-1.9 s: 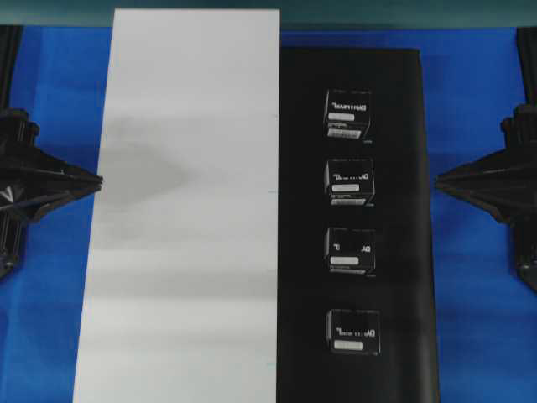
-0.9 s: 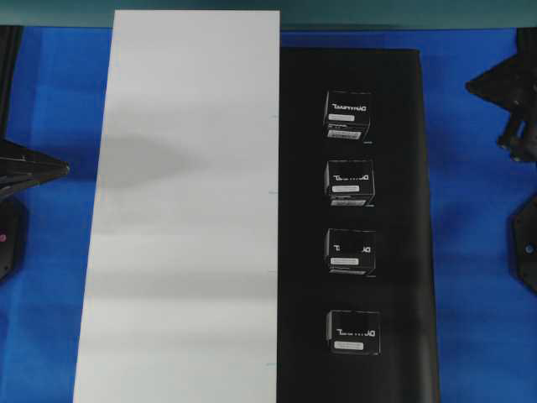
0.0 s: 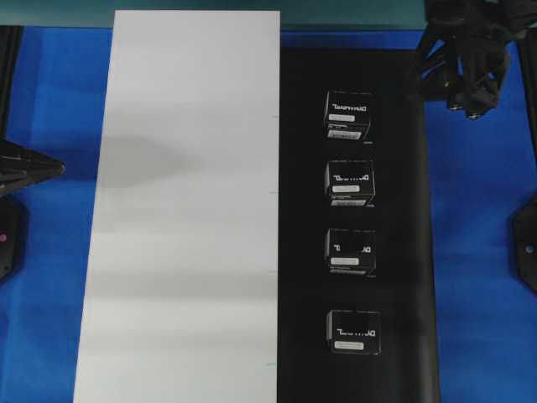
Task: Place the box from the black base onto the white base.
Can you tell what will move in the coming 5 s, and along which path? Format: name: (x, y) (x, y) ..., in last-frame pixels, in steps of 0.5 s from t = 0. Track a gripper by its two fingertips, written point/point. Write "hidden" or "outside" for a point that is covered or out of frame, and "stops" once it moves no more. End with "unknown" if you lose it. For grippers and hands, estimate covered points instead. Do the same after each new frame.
black Dynamixel box: (347, 115) (347, 115) (347, 115) (347, 116) (347, 116) (347, 116) (345, 113) (348, 110) (345, 104) (318, 85) (292, 72)
robot's left gripper: (23, 153)/(23, 153) (28, 154)/(28, 154) (29, 154)/(29, 154) (31, 155)/(31, 155) (31, 155)/(31, 155) (31, 155)/(31, 155) (31, 154)/(31, 154) (31, 155)/(31, 155) (35, 158)/(35, 158) stops
robot's right gripper: (409, 100)/(407, 73) (383, 125)/(380, 75) (374, 134)/(372, 86) (359, 143)/(357, 94) (344, 141)/(346, 92) (340, 142)/(343, 93) (335, 137)/(341, 88) (341, 141)/(343, 111) (352, 129)/(353, 97) (332, 116)/(328, 81) (287, 91)/(283, 55)

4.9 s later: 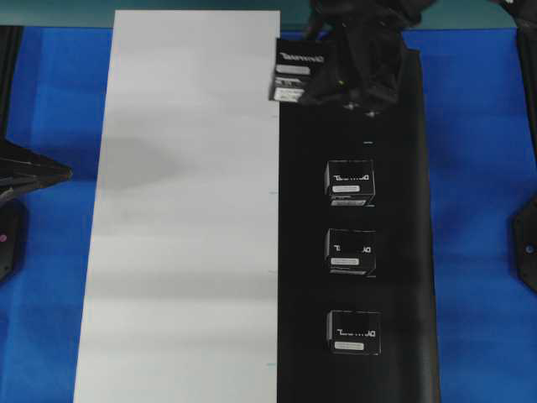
black Dynamixel box: (298, 71) (276, 73) (262, 79) (255, 83) stops
robot's right gripper: (302, 101)/(297, 66) (270, 97)/(266, 64) (263, 105)/(260, 74) (255, 110)/(252, 78) (256, 112)/(253, 80) (257, 124)/(252, 73) (248, 121)/(244, 68) (246, 111)/(245, 58) (255, 91)/(254, 31) (302, 91)/(305, 26) (333, 119)/(336, 51)

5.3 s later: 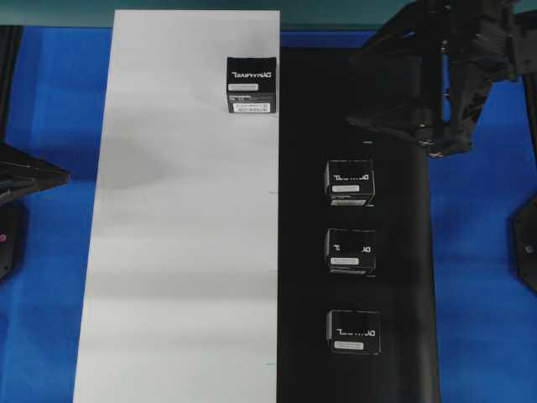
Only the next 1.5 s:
robot's right gripper: (352, 122)/(355, 53) (362, 121)/(367, 52) (375, 129)/(380, 58) (387, 139)/(390, 69)

